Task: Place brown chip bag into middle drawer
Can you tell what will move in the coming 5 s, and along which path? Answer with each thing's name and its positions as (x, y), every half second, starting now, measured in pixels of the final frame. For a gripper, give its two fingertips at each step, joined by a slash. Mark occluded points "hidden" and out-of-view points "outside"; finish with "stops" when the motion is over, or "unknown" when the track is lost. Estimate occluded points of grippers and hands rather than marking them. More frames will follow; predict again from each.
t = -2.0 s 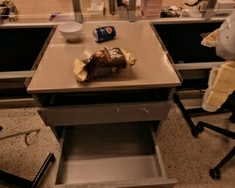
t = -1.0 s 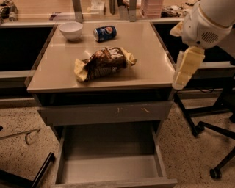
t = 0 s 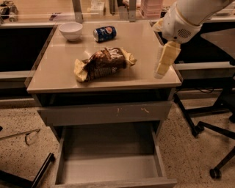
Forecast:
brown chip bag: (104, 64) (104, 64) (104, 64) (104, 64) (104, 64) (104, 64) (104, 64) (103, 63) (102, 65) (101, 72) (98, 87)
robot gripper with yellow fingers: (157, 77)/(153, 28) (147, 75)/(144, 28) (136, 73)/(132, 30) (126, 71)/(122, 29) (120, 73)/(115, 33) (114, 73)/(109, 39) (109, 70)/(105, 47) (108, 64)/(107, 51) (106, 61)/(107, 53) (104, 66)/(105, 57) (102, 79)/(103, 70)

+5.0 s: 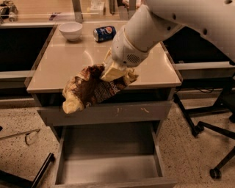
brown chip bag: (98, 87) (95, 102) (94, 113) (94, 120) (94, 142) (94, 153) (94, 152) (98, 147) (100, 145) (100, 149) (101, 157)
robot gripper with yellow fingers: (102, 79)/(103, 70) (100, 94)/(102, 85) (101, 106)/(102, 98) (101, 114)/(103, 106) (101, 137)/(102, 129) (102, 149)/(104, 142) (101, 149)/(103, 142) (104, 145)/(106, 140) (105, 143)/(108, 139) (105, 147)/(107, 142) (106, 155)/(108, 151)

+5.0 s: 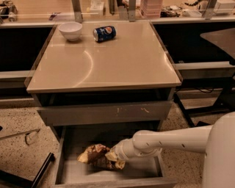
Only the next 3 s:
brown chip bag: (101, 157) (101, 158) (101, 159) (101, 161) stops
robot gripper with yellow fingers: (106, 155)/(108, 151) (105, 156)/(108, 151) (104, 160)/(110, 150) (102, 165)/(113, 146) (101, 170)/(116, 143) (109, 167)/(133, 139) (121, 160)/(150, 134)

